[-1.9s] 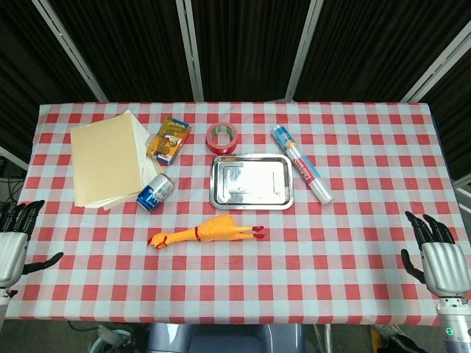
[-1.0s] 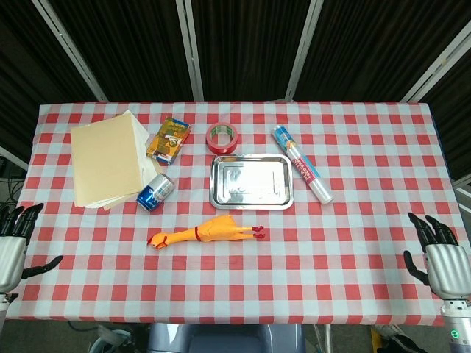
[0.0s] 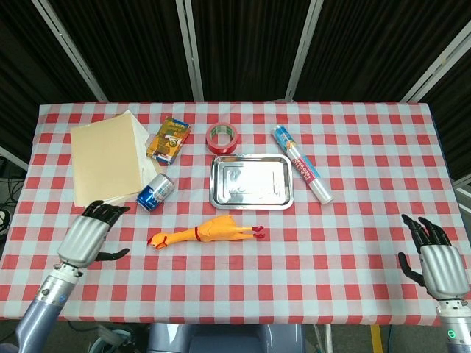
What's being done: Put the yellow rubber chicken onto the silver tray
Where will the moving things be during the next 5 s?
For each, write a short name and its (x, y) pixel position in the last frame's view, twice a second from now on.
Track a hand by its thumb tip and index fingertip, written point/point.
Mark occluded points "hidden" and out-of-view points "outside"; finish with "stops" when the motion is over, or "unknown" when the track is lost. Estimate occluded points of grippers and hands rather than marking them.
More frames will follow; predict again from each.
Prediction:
yellow rubber chicken: (210, 232) (210, 232) (210, 232) (210, 232) (210, 232) (212, 227) (213, 218) (226, 219) (244, 222) (262, 223) (273, 229)
left hand: (129, 249)/(130, 208) (183, 256)/(189, 218) (191, 250)/(194, 218) (195, 245)/(195, 220) (198, 243)/(197, 222) (202, 236)/(199, 222) (204, 227)/(201, 213) (214, 227)/(216, 209) (232, 229)/(238, 207) (249, 230)/(258, 209) (261, 235)/(273, 215)
right hand: (400, 253)/(403, 215) (403, 256)/(406, 218) (407, 258)/(410, 220) (411, 260)/(416, 222) (416, 261)/(422, 223) (423, 264)/(430, 225) (421, 261)/(428, 222) (390, 255)/(392, 213) (346, 252)/(342, 206) (320, 257)/(312, 207) (310, 253)/(303, 204)

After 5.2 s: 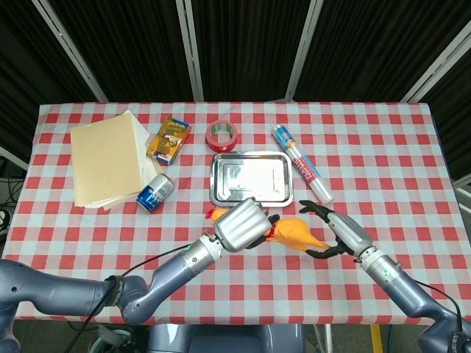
right hand: (306, 251)/(300, 202) (303, 248)/(296, 205) (303, 244)/(299, 216) (303, 241)/(299, 215) (307, 243)/(300, 201) (307, 243)/(299, 207) (307, 238)/(300, 212) (307, 236)/(302, 211) (308, 245)/(305, 196) (309, 242)/(302, 209) (309, 237)/(305, 211)

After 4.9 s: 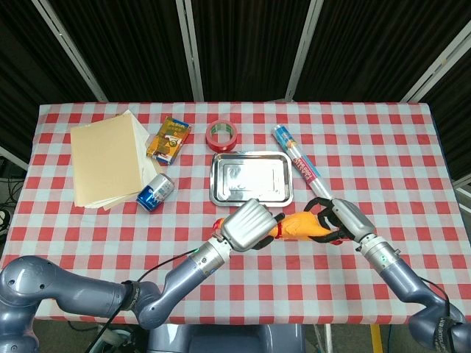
yellow rubber chicken: (283, 227) (283, 227) (282, 224) (270, 213) (243, 187) (242, 180) (253, 178) (256, 180) (255, 184) stops
left hand: (273, 237)/(284, 215) (274, 236)/(285, 215) (271, 233)/(281, 211) (258, 222)/(263, 200) (231, 197)/(231, 177) (233, 189)/(232, 170) (245, 187)/(243, 168) (248, 188)/(246, 163) (237, 190)/(235, 144) (190, 191)/(183, 144) (113, 210)/(99, 166)
right hand: (309, 237)/(305, 210) (310, 238)/(306, 212) (312, 241)/(312, 189) (329, 233)/(334, 179) (352, 220)/(367, 167) (357, 219)/(372, 165) (364, 217)/(380, 165) (369, 217)/(387, 165) (370, 216)/(387, 164) (379, 215)/(397, 162) (390, 221)/(405, 168)

